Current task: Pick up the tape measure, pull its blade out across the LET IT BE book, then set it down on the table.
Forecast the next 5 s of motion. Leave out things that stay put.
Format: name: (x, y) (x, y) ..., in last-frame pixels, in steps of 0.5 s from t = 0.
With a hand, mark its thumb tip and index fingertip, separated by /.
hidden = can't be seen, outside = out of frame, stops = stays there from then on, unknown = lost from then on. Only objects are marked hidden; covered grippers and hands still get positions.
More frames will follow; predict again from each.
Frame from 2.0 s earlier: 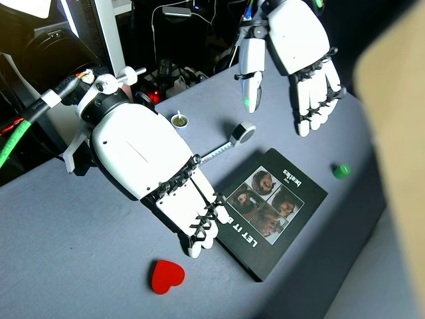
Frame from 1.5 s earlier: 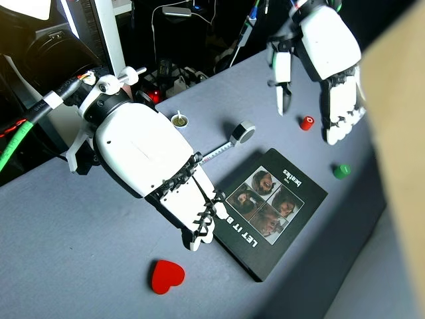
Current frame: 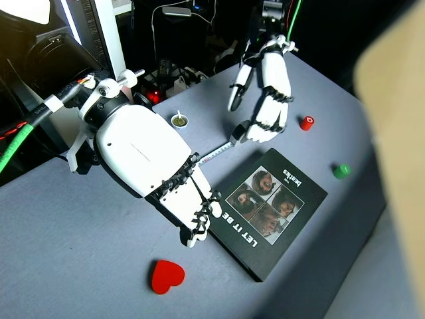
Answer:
silver tape measure: (242, 133) (242, 133) (241, 132) (249, 130) (261, 127) (272, 124) (292, 130) (305, 133) (311, 133) stops
left robot hand: (181, 159)/(218, 214) (181, 159)/(218, 213) (181, 159)/(219, 213) (189, 157)/(227, 207) (200, 153)/(237, 198) (211, 150)/(246, 190) (232, 150)/(252, 183) (247, 159)/(266, 185) (256, 169)/(274, 189) (258, 172)/(274, 189) (262, 173)/(276, 189)
right robot hand: (231, 110)/(247, 137) (238, 119)/(255, 144) (234, 121)/(251, 147) (243, 120)/(258, 144) (256, 118)/(268, 140) (269, 116)/(278, 136) (286, 122)/(298, 142) (298, 126)/(312, 145) (302, 126)/(317, 146) stops

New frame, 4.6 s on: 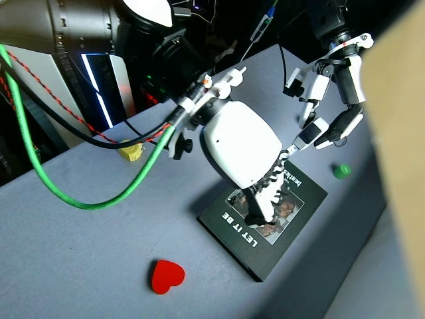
left robot hand: (259, 173)/(274, 189) (262, 173)/(276, 189) (263, 173)/(277, 189) (264, 174)/(277, 188) (265, 174)/(277, 188) (266, 175)/(275, 186) (266, 177)/(271, 184) (265, 181)/(269, 189) (259, 191)/(263, 198) (251, 205)/(255, 212) (241, 223)/(246, 231)

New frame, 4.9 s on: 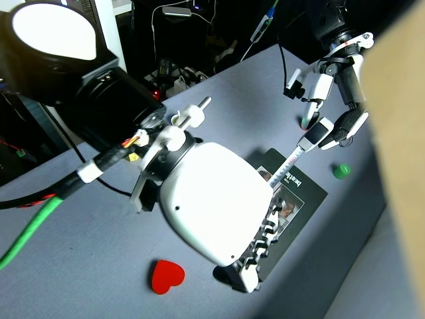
silver tape measure: (315, 134) (315, 134) (316, 134) (316, 135) (316, 135) (321, 138) (326, 142) (331, 145) (332, 146) (330, 145) (328, 144)
left robot hand: (242, 219)/(247, 227) (234, 240)/(240, 248) (228, 251)/(234, 259) (222, 263)/(229, 271) (216, 274)/(223, 282) (226, 236)/(247, 267) (236, 198)/(272, 253) (245, 167)/(291, 240) (245, 167)/(291, 238) stops
right robot hand: (304, 128)/(321, 148) (304, 128)/(321, 148) (304, 128)/(322, 148) (305, 128)/(322, 148) (305, 128)/(323, 148) (311, 131)/(327, 150) (318, 135)/(332, 153) (324, 138)/(337, 156) (324, 139)/(338, 156) (321, 139)/(335, 155) (320, 138)/(333, 155)

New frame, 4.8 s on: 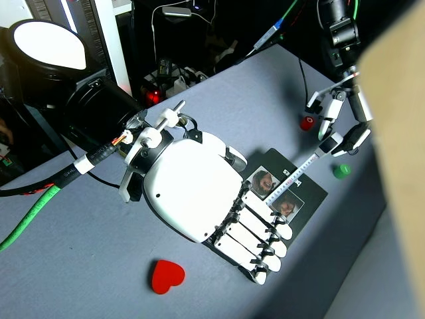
silver tape measure: (328, 144) (328, 144) (325, 135) (305, 119) (278, 117) (263, 124) (266, 129) (268, 136) stops
left robot hand: (244, 167)/(289, 237) (243, 168)/(288, 236) (241, 168)/(287, 234) (238, 169)/(283, 232) (237, 169)/(281, 232) (237, 169)/(281, 232) (237, 169)/(280, 231) (237, 167)/(279, 227) (232, 163)/(272, 221) (223, 169)/(244, 205) (218, 176)/(233, 201)
right robot hand: (320, 138)/(333, 155) (320, 138)/(333, 154) (318, 129)/(331, 146) (300, 112)/(311, 131) (273, 110)/(283, 129) (258, 118)/(268, 134) (260, 122)/(272, 138) (280, 116)/(307, 141) (311, 119)/(353, 149) (329, 137)/(356, 154) (296, 135)/(314, 136)

